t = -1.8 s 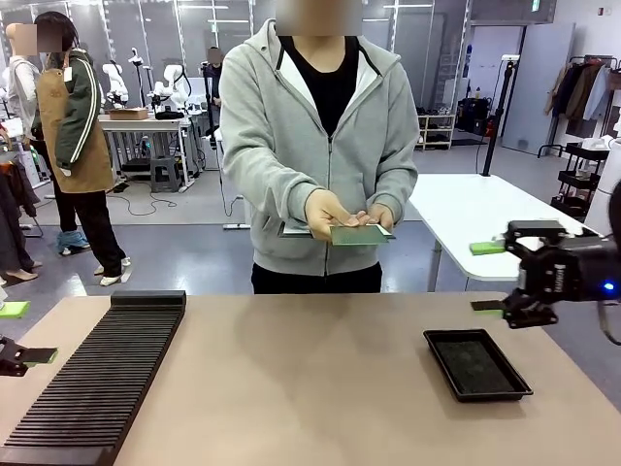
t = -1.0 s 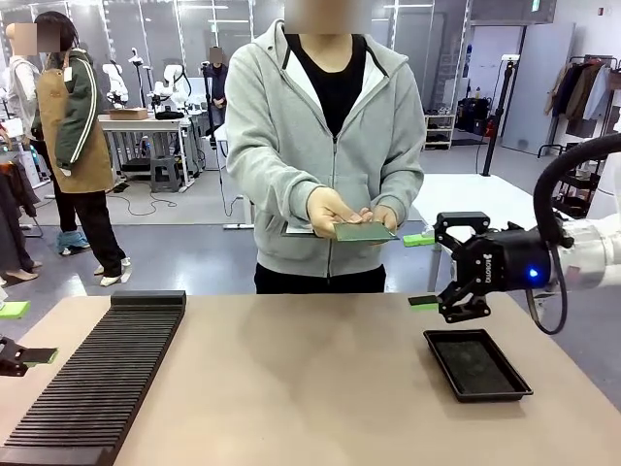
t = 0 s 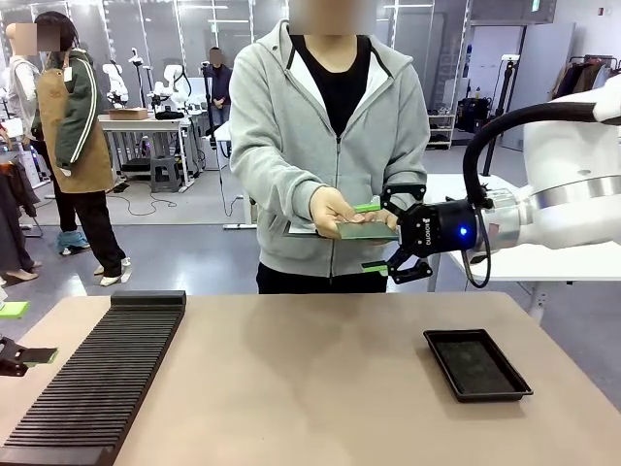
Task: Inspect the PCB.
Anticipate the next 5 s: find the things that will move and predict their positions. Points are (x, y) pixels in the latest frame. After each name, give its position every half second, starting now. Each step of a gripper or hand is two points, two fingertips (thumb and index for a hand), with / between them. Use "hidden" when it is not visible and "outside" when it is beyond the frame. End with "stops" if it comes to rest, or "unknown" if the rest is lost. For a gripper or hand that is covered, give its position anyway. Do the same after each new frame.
hand on the left: (363, 218)/(353, 233) (362, 219)/(353, 233) (361, 218)/(353, 232) (361, 218)/(352, 232) (358, 223)/(348, 239) (358, 223)/(348, 239) (359, 223)/(348, 239) (359, 223)/(348, 239) (359, 223)/(348, 239) (359, 206)/(344, 265) (350, 202)/(340, 267)
robot's right gripper: (361, 265)/(355, 211) (358, 263)/(353, 211) (356, 255)/(353, 219) (354, 242)/(353, 233) (353, 235)/(353, 234) stops

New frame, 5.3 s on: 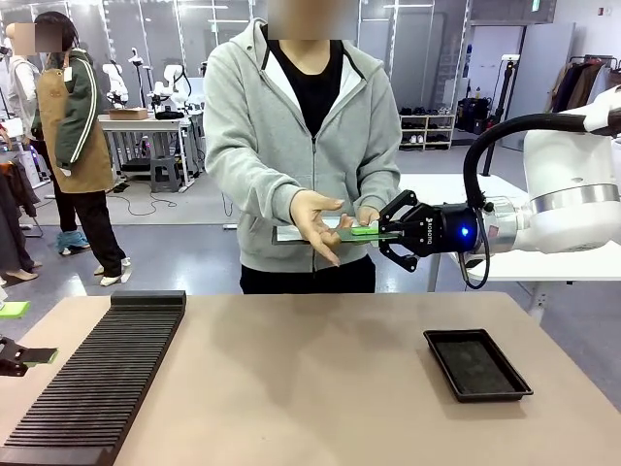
green circuit board: (367, 234) (374, 237) (381, 240) (445, 251) (486, 276) (485, 310) (481, 330) (475, 333) (475, 338) (472, 343) (467, 348)
black clipboard with paper: (326, 234) (330, 232) (335, 230) (329, 226) (313, 218) (310, 217) (302, 213) (306, 217) (308, 217) (311, 218) (314, 219)
red pen: hidden hidden (333, 229) (327, 224) (312, 214) (308, 211) (303, 198) (321, 183) (319, 183) (315, 183) (311, 184)
hand on the left: (343, 203)/(338, 264) (326, 199)/(326, 234) (309, 195)/(314, 204) (294, 204)/(294, 213) (319, 209)/(304, 215) (316, 210)/(302, 212) (307, 194)/(296, 199) (316, 176)/(315, 187) (317, 175)/(314, 185) (314, 175)/(310, 185) (310, 175)/(307, 186)
hand on the right: (363, 223)/(350, 240) (368, 224)/(355, 239) (374, 224)/(359, 239) (368, 220)/(356, 235) (355, 212)/(343, 225) (352, 211)/(342, 223) (349, 207)/(333, 219) (350, 210)/(337, 221) (352, 210)/(338, 222) (354, 211)/(341, 224) (357, 212)/(343, 225)
robot's right gripper: (353, 235)/(353, 233) (353, 235)/(353, 233) (369, 243)/(369, 242) (441, 256)/(440, 255) (476, 285)/(475, 284) (477, 318)/(476, 317) (474, 342)/(473, 341) (467, 344)/(466, 344) (468, 346)/(467, 345) (465, 355)/(464, 355) (458, 360)/(457, 359)

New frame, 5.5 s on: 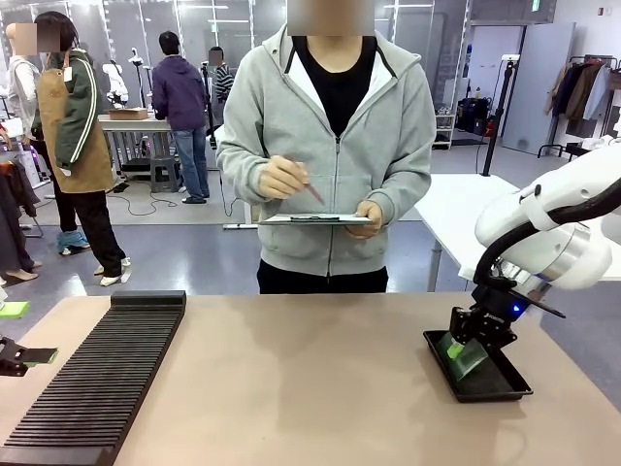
black clipboard with paper: (316, 219) (324, 219) (325, 219) (325, 219) (315, 218) (312, 213) (306, 212) (302, 212) (304, 214) stops
red pen: (308, 184) (308, 182) (304, 183) (300, 183) (301, 182) (310, 205) (303, 204) (297, 204) (300, 207) (303, 210) (305, 212)
hand on the left: (306, 175)/(303, 187) (307, 172)/(305, 186) (303, 174)/(303, 187) (300, 176)/(302, 188) (309, 180)/(299, 192) (321, 203)/(307, 207) (309, 199)/(295, 206) (297, 196)/(285, 207) (284, 200)/(281, 213) (271, 204)/(276, 219) (260, 208)/(273, 223)
hand on the right: (359, 214)/(345, 227) (363, 214)/(347, 227) (363, 214)/(347, 227) (364, 214)/(347, 227) (356, 211)/(343, 223) (353, 205)/(338, 217) (348, 204)/(332, 217) (344, 204)/(328, 218) (345, 207)/(330, 220) stops
robot's right gripper: (469, 362)/(446, 353) (481, 361)/(441, 347) (494, 349)/(450, 338) stops

